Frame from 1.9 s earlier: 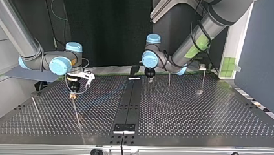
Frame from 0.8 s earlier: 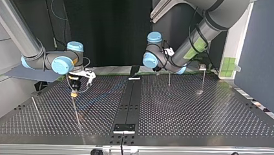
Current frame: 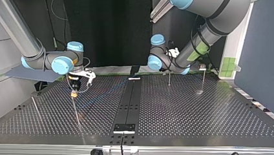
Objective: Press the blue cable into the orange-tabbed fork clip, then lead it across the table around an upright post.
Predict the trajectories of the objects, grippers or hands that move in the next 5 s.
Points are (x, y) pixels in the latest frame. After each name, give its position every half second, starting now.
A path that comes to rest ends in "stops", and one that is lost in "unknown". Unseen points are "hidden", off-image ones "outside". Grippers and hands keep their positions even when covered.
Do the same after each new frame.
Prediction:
blue cable: (124, 83) (124, 83) (124, 83) (124, 83) (124, 83) (123, 84) (123, 84) (123, 85) (121, 84) (118, 83) (118, 83)
robot's right gripper: (75, 92) (75, 92) (76, 91) (77, 90) (77, 89) (78, 87) (79, 86) (79, 85) (80, 84) stops

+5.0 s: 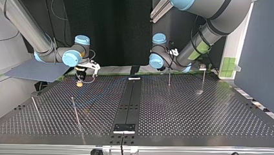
robot's left gripper: (161, 71) (161, 71) (161, 71) (161, 71) (160, 71) (160, 71) (154, 70) (144, 67) (130, 66) (120, 75) (112, 87)
robot's right gripper: (81, 82) (80, 79) (81, 75) (81, 74) (79, 70) (79, 67) stops

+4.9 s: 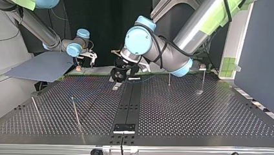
blue cable: (114, 83) (114, 83) (114, 83) (114, 83) (114, 83) (114, 83) (114, 84) (114, 84) (114, 85) (114, 89) (114, 92)
robot's left gripper: (113, 85) (104, 90) (95, 88) (93, 81) (84, 76) (87, 81) (92, 85) (92, 92) (93, 95) (96, 108) (96, 112)

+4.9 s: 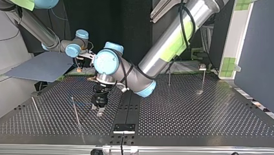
blue cable: (114, 92) (114, 92) (114, 92) (114, 93) (114, 93) (113, 94) (112, 94) (111, 93) (109, 93) stops
robot's left gripper: (96, 112) (99, 111) (99, 110) (99, 110) (100, 110) (100, 110) (94, 104) (86, 100) (77, 94) (79, 93) (82, 95)
robot's right gripper: (80, 69) (77, 69) (75, 70) (76, 66) (76, 65) (78, 63) stops

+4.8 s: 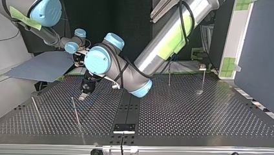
robot's left gripper: (82, 95) (82, 95) (82, 95) (84, 96) (87, 97) stops
robot's right gripper: (78, 63) (79, 63) (79, 63) (79, 63) (79, 63) (79, 63) (80, 61) (80, 58) (81, 55) (81, 53) (82, 51)

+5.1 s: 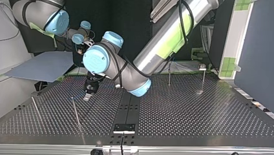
blue cable: (106, 89) (106, 89) (106, 89) (106, 88) (106, 83) (115, 59) (127, 40) (130, 38) stops
robot's left gripper: (87, 96) (88, 95) (92, 97) (90, 97) (85, 92) (80, 89) (85, 93) (85, 92) (86, 92) (92, 93) (98, 94)

